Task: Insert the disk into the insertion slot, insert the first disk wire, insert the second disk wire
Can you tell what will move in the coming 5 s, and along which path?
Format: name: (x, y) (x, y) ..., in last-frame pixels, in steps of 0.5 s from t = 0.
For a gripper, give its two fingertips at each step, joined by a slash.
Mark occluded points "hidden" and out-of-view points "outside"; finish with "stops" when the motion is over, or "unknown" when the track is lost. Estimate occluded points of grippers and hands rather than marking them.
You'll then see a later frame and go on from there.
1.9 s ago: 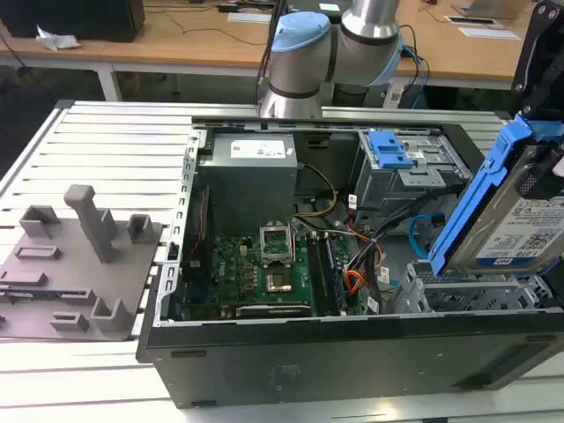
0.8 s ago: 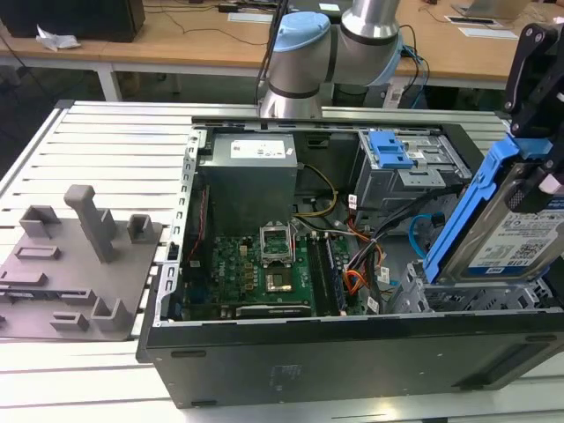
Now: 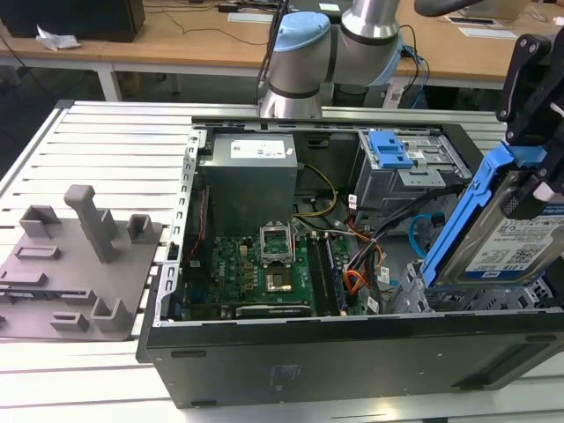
hard disk in blue caddy: (513, 224) (511, 226) (510, 229) (508, 231) (507, 234) (505, 236) (503, 232) (502, 226) (502, 219) (499, 224) (496, 229)
gripper: (502, 182)/(519, 206) (499, 186)/(516, 210) (497, 189)/(514, 213) (495, 191)/(512, 215) (494, 193)/(510, 217) (491, 197)/(507, 221) (489, 195)/(505, 219) (486, 184)/(500, 206) (487, 182)/(502, 203) (485, 186)/(500, 207) (482, 191)/(496, 212)

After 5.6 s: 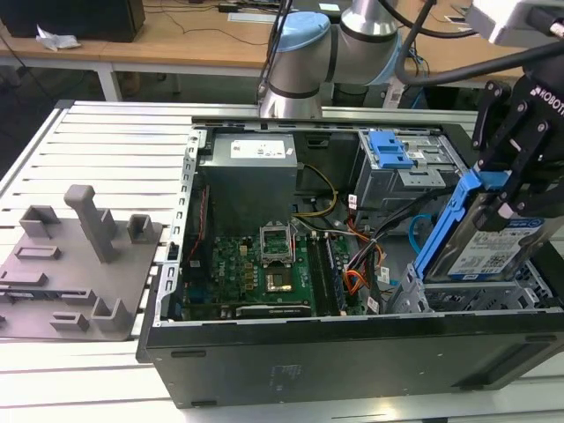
hard disk in blue caddy: (492, 235) (486, 241) (483, 245) (481, 247) (477, 253) (454, 286) (449, 293) stops
gripper: (476, 200)/(489, 221) (471, 208)/(483, 229) (468, 213)/(480, 234) (467, 214)/(479, 235) (467, 214)/(479, 235) (465, 211)/(481, 238) (468, 216)/(477, 233) (472, 224)/(472, 225) (473, 224)/(473, 225) (490, 222)/(490, 222) (492, 223)/(492, 224)

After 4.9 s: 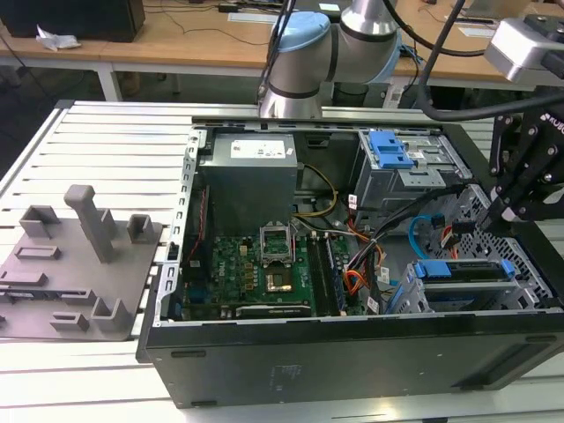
gripper: (493, 223)/(493, 223) (490, 226)/(490, 227) (487, 230)/(487, 231) (485, 233)/(485, 234) (482, 237)/(482, 237) (480, 240)/(480, 241) (479, 242)/(480, 243) (479, 242)/(479, 243) (479, 242)/(479, 243) (479, 242)/(480, 243) (474, 233)/(485, 253)

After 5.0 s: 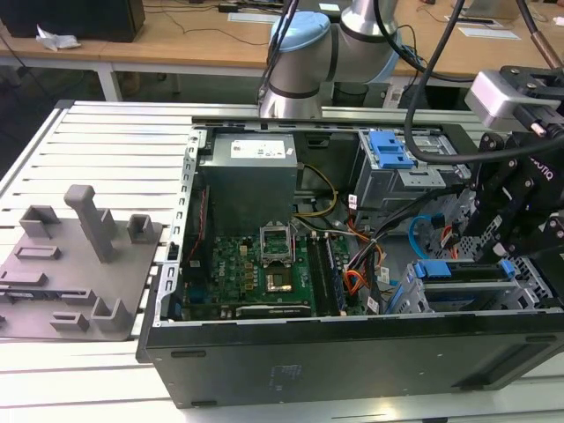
gripper: (474, 233)/(485, 253) (471, 227)/(485, 251) (462, 213)/(475, 235) (459, 206)/(471, 227) (456, 202)/(468, 223) (455, 203)/(467, 223) (455, 203)/(466, 223) (455, 206)/(466, 226) (457, 207)/(468, 227) (459, 212)/(466, 224) (462, 218)/(462, 218)

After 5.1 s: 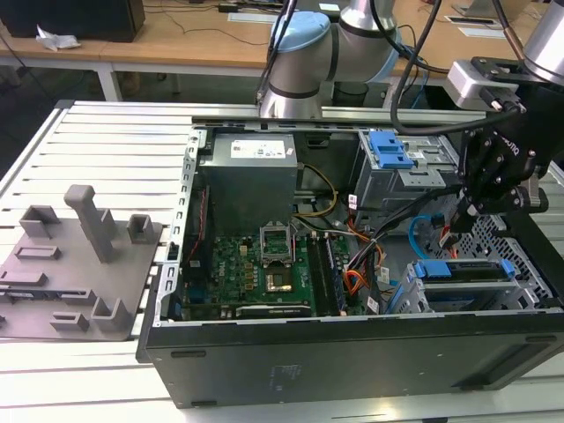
red-orange power wire with black connector: (450, 238) (450, 238) (450, 238) (451, 237) (452, 237) (453, 236) (453, 237) (454, 239) (456, 242) (458, 244) (459, 246)
gripper: (462, 218)/(462, 218) (459, 213)/(464, 222) (458, 217)/(462, 226) (459, 219)/(461, 225) (459, 220)/(461, 224) (463, 220)/(465, 224) (466, 220)/(468, 224) (468, 223)/(470, 227) (471, 228)/(473, 232) (474, 233)/(476, 237) (477, 238)/(479, 243)

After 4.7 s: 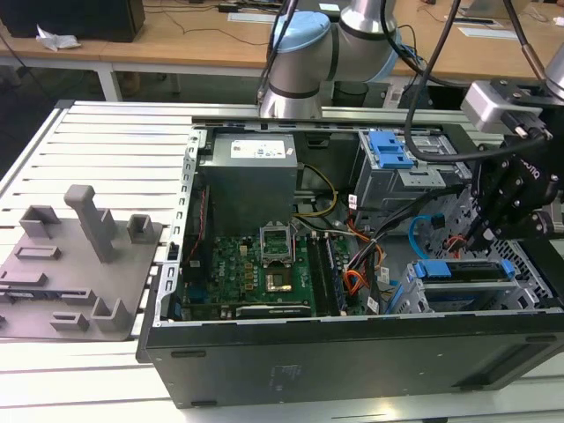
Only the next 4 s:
gripper: (475, 235)/(477, 239) (478, 240)/(480, 244) (479, 243)/(482, 248) (478, 245)/(481, 249) (479, 246)/(481, 250) (480, 249)/(483, 254) (481, 251)/(484, 256) stops

